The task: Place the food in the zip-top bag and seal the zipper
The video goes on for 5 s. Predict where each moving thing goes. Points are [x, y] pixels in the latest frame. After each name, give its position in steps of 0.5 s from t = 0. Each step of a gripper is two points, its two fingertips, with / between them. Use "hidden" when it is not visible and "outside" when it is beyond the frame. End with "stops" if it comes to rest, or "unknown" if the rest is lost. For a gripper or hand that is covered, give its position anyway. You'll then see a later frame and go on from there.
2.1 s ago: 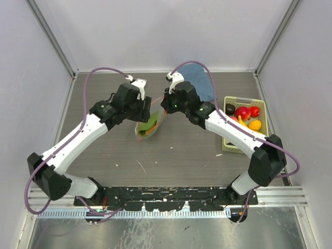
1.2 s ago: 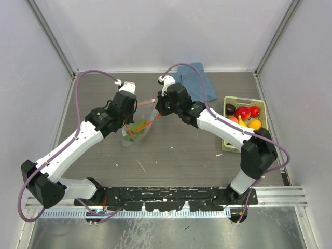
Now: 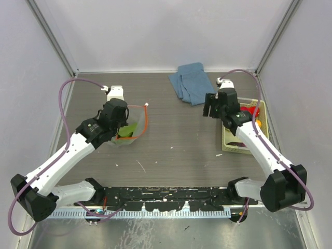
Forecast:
green leafy vegetable: [126, 132] [126, 131] [127, 131] [128, 131] [130, 130] [131, 131] [132, 131] stops
orange peach: hidden [232, 123] [229, 123] [231, 122] [235, 120] [210, 116] [174, 112] [153, 115] [142, 117] [140, 115] [140, 118]
robot's left gripper: [121, 115]/[121, 115] [122, 117]/[122, 117] [124, 117]/[124, 117] [125, 118]/[125, 118] [127, 118]/[127, 118] [128, 119]/[129, 119] [129, 119]/[129, 119] [130, 119]/[131, 119] stops
robot's right gripper: [205, 109]/[219, 110] [230, 112]/[242, 120] [224, 117]/[236, 127] [224, 119]/[234, 128] [229, 115]/[240, 124] [201, 113]/[215, 115] [164, 117]/[177, 110] [142, 124]/[151, 113] [136, 128]/[143, 116] [134, 122]/[144, 111] [136, 121]/[148, 109]

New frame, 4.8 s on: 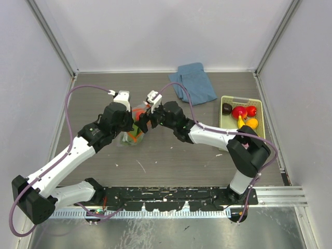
green leafy vegetable: [133, 134] [133, 133] [132, 131] [135, 132] [138, 132] [132, 134] [126, 135] stops
orange peach: [141, 116] [138, 123] [135, 130] [138, 121] [140, 112] [137, 116] [134, 120] stops
robot's left gripper: [133, 120]/[133, 120] [133, 120]/[133, 120] [132, 120]/[133, 120] [126, 118]/[127, 118] [118, 115]/[119, 114] [126, 115]/[126, 115] [123, 118]/[124, 118] stops
robot's right gripper: [135, 122]/[147, 110] [140, 112]/[154, 102] [148, 115]/[159, 113] [151, 114]/[151, 114] [159, 106]/[160, 106] [151, 112]/[152, 112] [156, 110]/[164, 108] [200, 111]/[212, 112] [233, 109]/[245, 116] [236, 106]/[250, 116] [231, 107]/[245, 116]

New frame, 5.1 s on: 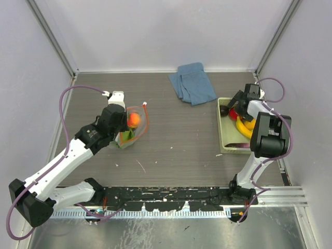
clear zip-top bag with orange zipper: [131, 127] [131, 127] [131, 127] [133, 128] [134, 129] [134, 131] [133, 132] [132, 132] [132, 133] [132, 133] [135, 134]
green leafy vegetable: [125, 136] [125, 136] [126, 137] [128, 137] [130, 139] [132, 140] [132, 141] [131, 142] [130, 143] [130, 143] [133, 143]
orange peach: [133, 120] [133, 120] [134, 120] [135, 121] [138, 121] [140, 122] [141, 123] hidden hidden hidden hidden
red apple: [237, 114] [236, 116] [237, 114] [212, 111] [178, 112] [154, 123] [148, 127] [144, 127] stops
robot's left gripper: [125, 119]/[125, 119] [125, 119]/[125, 119] [126, 120]/[126, 120] [129, 120]/[129, 120] [133, 122]/[133, 122] [137, 124]/[137, 124] [138, 124]/[139, 124] [138, 124]/[138, 124] [138, 124]/[138, 124] [136, 122]/[136, 122] [132, 123]/[132, 123]
robot's right gripper: [230, 108]/[244, 118] [229, 111]/[241, 120] [231, 108]/[243, 117] [201, 104]/[216, 107] [167, 113]/[179, 106] [144, 129]/[152, 114] [139, 135]/[146, 120] [133, 135]/[140, 121] [130, 133]/[139, 119] [131, 128]/[141, 118] [134, 128]/[144, 117]

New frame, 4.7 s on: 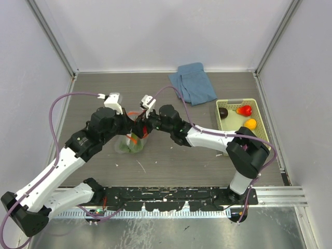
clear zip-top bag with orange zipper: [132, 133] [137, 135] [135, 135] [132, 135] [133, 135] [133, 134] [134, 130] [134, 125] [133, 125] [130, 129] [129, 131]
green leafy vegetable: [131, 144] [135, 142] [134, 144] [132, 145] [132, 145] [131, 145] [132, 142] [134, 137] [132, 138] [128, 143] [127, 144]
orange peach: hidden [136, 123] hidden hidden hidden [140, 126] [139, 122] [138, 115] [135, 116] [132, 121] [132, 122]
red apple: [142, 129] [147, 127] [146, 130] [144, 133] [141, 134] [137, 136] [134, 133] [131, 125] [128, 125] [126, 129] [125, 130]
robot's left gripper: [134, 122]/[134, 122] [133, 124]/[134, 124] [135, 125]/[135, 125] [135, 126]/[135, 126] [135, 126]/[135, 125] [133, 125]/[134, 125] [131, 124]/[131, 124] [119, 118]/[119, 118] [119, 119]/[119, 119] [118, 121]/[118, 121] [119, 121]/[119, 121]
robot's right gripper: [130, 128]/[138, 117] [140, 127]/[150, 116] [136, 131]/[145, 120] [133, 133]/[141, 120] [133, 133]/[143, 119] [143, 121]/[157, 110] [150, 123]/[154, 121] [149, 107]/[149, 107] [150, 109]/[150, 109] [150, 112]/[158, 108] [200, 112]/[213, 112]

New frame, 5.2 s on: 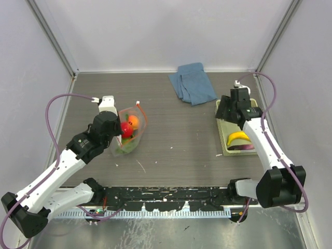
red apple: [125, 130] [125, 130] [125, 130] [125, 130] [125, 130] [126, 130] [130, 131] [131, 131] [131, 131] [132, 131] [135, 132]
yellow banana: [243, 137] [243, 137] [242, 137] [241, 133] [239, 128] [234, 121] [206, 105] [170, 116] [150, 126] [144, 128] [142, 124]
red pear-shaped fruit: hidden [245, 110] [245, 110] [239, 107] [236, 105] [236, 105] hidden [236, 105] stops
purple eggplant: [242, 147] [242, 147] [242, 147] [247, 144] [249, 142] [249, 142] [249, 142] [249, 142] hidden hidden hidden
robot's left gripper: [119, 122]/[119, 122] [120, 122]/[120, 122] [120, 122]/[120, 122] [120, 122]/[120, 122] [120, 122]/[120, 122] [122, 122]/[123, 122] [129, 123]/[129, 123] [130, 123]/[130, 123] [130, 123]/[131, 123] [132, 123]/[132, 123] [136, 125]/[136, 125]
robot's right gripper: [218, 116]/[232, 119] [238, 126]/[250, 136] [235, 129]/[244, 139] [234, 129]/[239, 135] [236, 125]/[239, 130] [230, 117]/[235, 121] [199, 107]/[205, 108] [166, 121]/[170, 119] [147, 136]/[151, 133] [140, 135]/[144, 134] [136, 123]/[141, 125]

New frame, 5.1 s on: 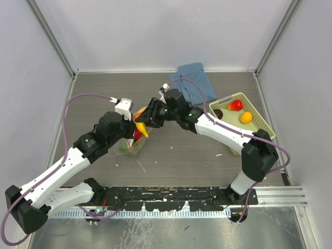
clear zip-top bag with orange zipper: [133, 132] [138, 129] [139, 129] [140, 131] [140, 131] [140, 131] [140, 130] [140, 129] [138, 130] [134, 133] [132, 135]
green leafy vegetable: [130, 145] [137, 143] [138, 143] [139, 142] [138, 143] [137, 143] [137, 144] [138, 143] [135, 144] [130, 148] [128, 148]
orange peach: [139, 120] hidden hidden [146, 125] [146, 123] [147, 122] [147, 122] [146, 120] [142, 120] [138, 124] [138, 125]
red apple: [136, 132] [139, 130] [140, 130] [142, 130] [141, 130] [140, 129] [139, 129] [138, 128] [134, 130] [130, 132] [129, 133]
yellow banana: [142, 122] [143, 117] [144, 119] [145, 123] [143, 126] [144, 133] [144, 136] [144, 134] [143, 133] [139, 136] [138, 138]
robot's left gripper: [136, 125]/[136, 125] [138, 126]/[138, 126] [138, 126]/[139, 126] [138, 126]/[138, 126] [135, 125]/[136, 125] [135, 124]/[135, 124] [135, 124]/[135, 124] [129, 124]/[129, 124] [123, 122]/[124, 122] stops
robot's right gripper: [137, 120]/[141, 123] [139, 113]/[143, 118] [140, 111]/[143, 116] [140, 112]/[148, 119] [142, 114]/[153, 118] [149, 122]/[160, 122] [155, 122]/[162, 121] [156, 118]/[156, 118] [156, 114]/[157, 114] [168, 109]/[176, 108] [213, 106]/[226, 111]

